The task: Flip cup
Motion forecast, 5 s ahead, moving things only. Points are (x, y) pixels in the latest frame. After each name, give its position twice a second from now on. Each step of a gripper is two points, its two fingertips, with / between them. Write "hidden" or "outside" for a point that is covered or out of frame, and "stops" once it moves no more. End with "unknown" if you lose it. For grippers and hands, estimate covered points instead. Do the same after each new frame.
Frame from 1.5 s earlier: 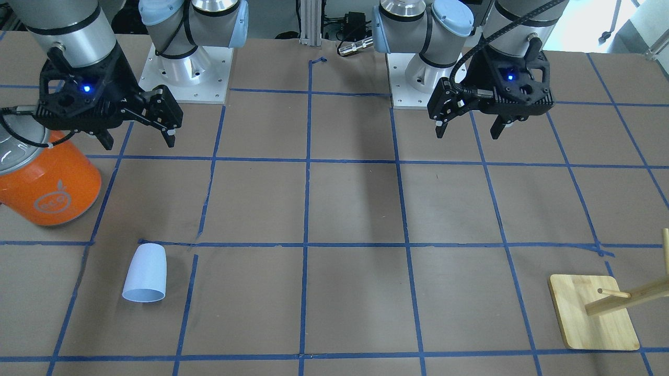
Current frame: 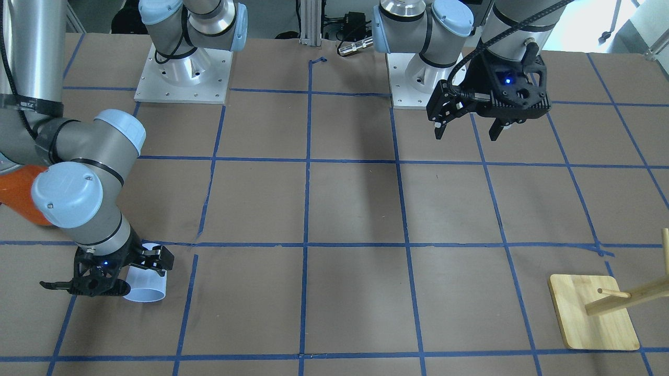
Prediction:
light blue cup: (146, 274) (149, 273) (151, 272) (169, 267) (239, 248) (297, 236) (317, 239) (322, 240) (327, 241) (329, 246) (331, 250)
robot's left gripper: (489, 139)/(439, 138) (488, 139)/(439, 138) (497, 140)/(448, 141) (513, 140)/(463, 144) (525, 141)/(475, 146) (550, 144)/(501, 150) (548, 146)/(500, 152) (544, 135)/(497, 141) (540, 129)/(493, 135) (540, 135)/(494, 140) (540, 138)/(494, 143)
robot's right gripper: (157, 273)/(112, 272) (164, 281)/(120, 280) (163, 283)/(131, 282) (160, 278)/(149, 278) (241, 252)/(230, 255) (303, 236)/(296, 243) (330, 242)/(328, 250) (336, 240)/(335, 248) (334, 242)/(334, 252) (335, 232)/(334, 258) (329, 224)/(325, 256)

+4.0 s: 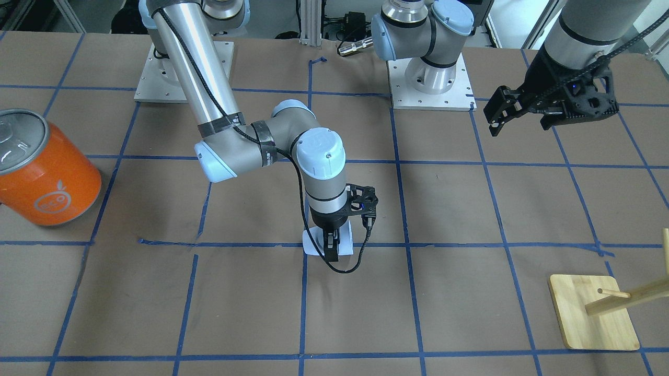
light blue cup: (327, 241) (329, 246) (331, 250) (331, 247) (331, 243) (331, 240) (331, 239) (332, 240) (334, 241) (347, 248) (375, 263)
robot's left gripper: (540, 129)/(493, 135) (540, 135)/(494, 140) (540, 138)/(494, 143) (533, 156)/(487, 160) (476, 196)/(435, 192) (415, 237)/(379, 229) (376, 249)/(342, 240) (360, 251)/(327, 242) (350, 248)/(320, 240) (338, 250)/(329, 250) (363, 272)/(361, 272)
robot's right gripper: (334, 242)/(334, 252) (335, 232)/(334, 258) (329, 224)/(325, 256) (282, 191)/(266, 226) (193, 123)/(156, 155) (170, 111)/(118, 130) (162, 114)/(100, 124) (168, 115)/(108, 118) (170, 116)/(111, 117) stops

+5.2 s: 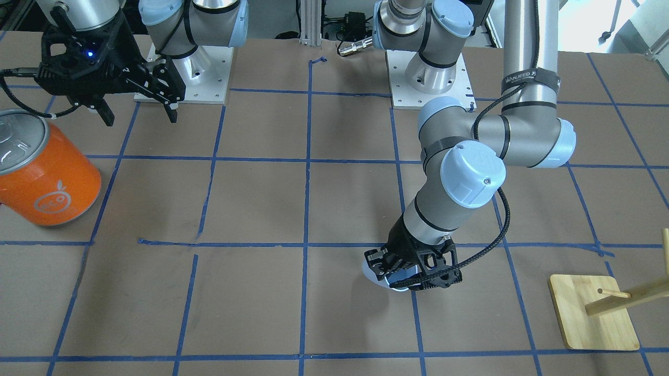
light blue cup: (389, 270) (423, 282) (458, 293) (492, 304) (488, 298) (482, 292) stops
robot's left gripper: (379, 278)/(376, 278) (439, 300)/(436, 300) (468, 312)/(465, 312) (478, 311)/(475, 311) (474, 307)/(471, 306) (478, 303)/(469, 303) (495, 289)/(451, 286) (512, 220)/(463, 218) (514, 154)/(464, 153) (499, 139)/(448, 136) (487, 132)/(436, 128)

